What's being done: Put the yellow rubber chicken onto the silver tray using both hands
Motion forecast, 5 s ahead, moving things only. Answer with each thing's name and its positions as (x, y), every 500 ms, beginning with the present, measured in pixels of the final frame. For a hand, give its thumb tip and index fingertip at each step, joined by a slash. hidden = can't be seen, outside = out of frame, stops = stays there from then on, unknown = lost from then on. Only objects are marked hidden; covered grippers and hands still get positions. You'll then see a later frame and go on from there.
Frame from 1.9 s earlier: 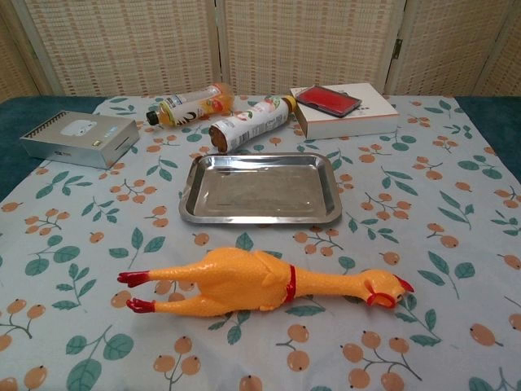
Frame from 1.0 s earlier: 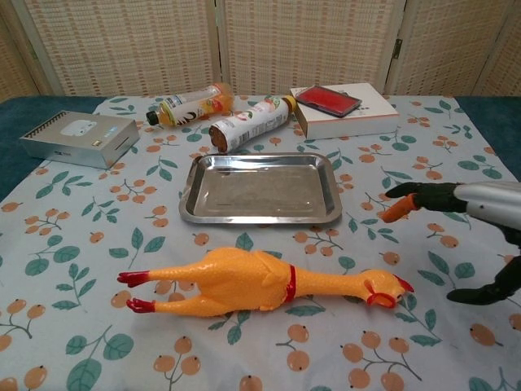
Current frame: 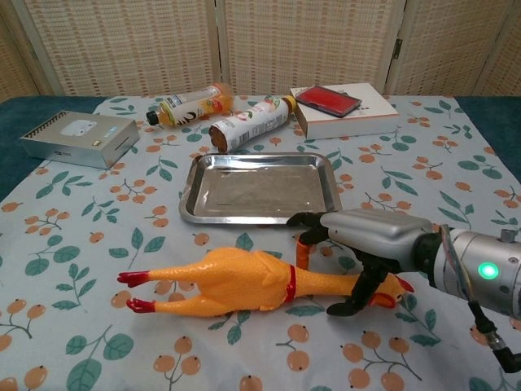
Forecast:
yellow rubber chicken: (259, 283) (258, 284) (251, 275) (247, 266) (252, 227) (224, 212) (187, 204) (177, 201) (177, 202) (170, 197) (170, 200)
left robot hand: outside outside outside outside (2, 282)/(72, 184) (59, 260)/(115, 173) (123, 239)/(160, 166) (137, 228)/(165, 163) (148, 236)/(176, 171) (149, 225)/(165, 168) (152, 223)/(156, 170)
right robot hand: (328, 310)/(302, 272) (326, 296)/(314, 267) (318, 267)/(314, 244) (310, 258)/(314, 234) (315, 222)/(321, 198) (289, 208)/(295, 184) (253, 202)/(260, 176) (240, 201)/(248, 176) stops

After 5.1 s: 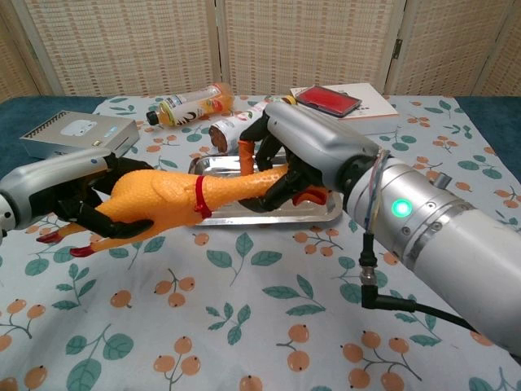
yellow rubber chicken: (171, 201) (179, 209) (180, 206) (169, 201) (165, 210) (180, 207) (217, 181) (246, 166) (248, 180) (252, 183) (260, 186)
left robot hand: (152, 223)/(155, 170) (158, 242)/(181, 178) (164, 242)/(193, 174) (165, 217)/(174, 167) (164, 223)/(168, 176) (159, 239)/(192, 163) (119, 181)/(149, 106) (67, 162)/(97, 88) (59, 172)/(90, 103) (63, 173)/(94, 107) (61, 174)/(94, 109)
right robot hand: (239, 200)/(247, 177) (246, 200)/(253, 175) (247, 198)/(255, 172) (241, 199)/(250, 173) (242, 202)/(250, 176) (256, 194)/(266, 170) (284, 174)/(296, 153) (300, 170)/(314, 152) (298, 189)/(310, 173) (305, 192)/(303, 143) (313, 192)/(304, 125)

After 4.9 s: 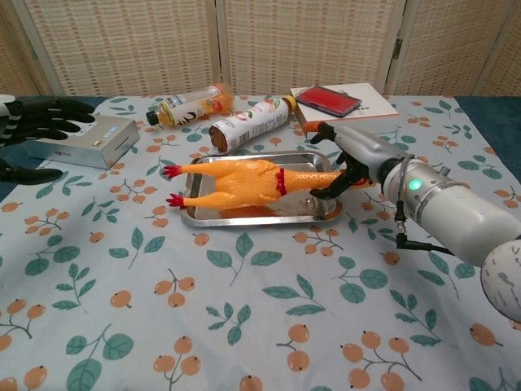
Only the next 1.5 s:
yellow rubber chicken: (259, 183) (265, 195) stops
left robot hand: (62, 174)/(94, 109) (57, 173)/(91, 107) (0, 191)/(12, 121) outside
right robot hand: (311, 192)/(304, 128) (321, 190)/(308, 115) (436, 203)/(399, 101) outside

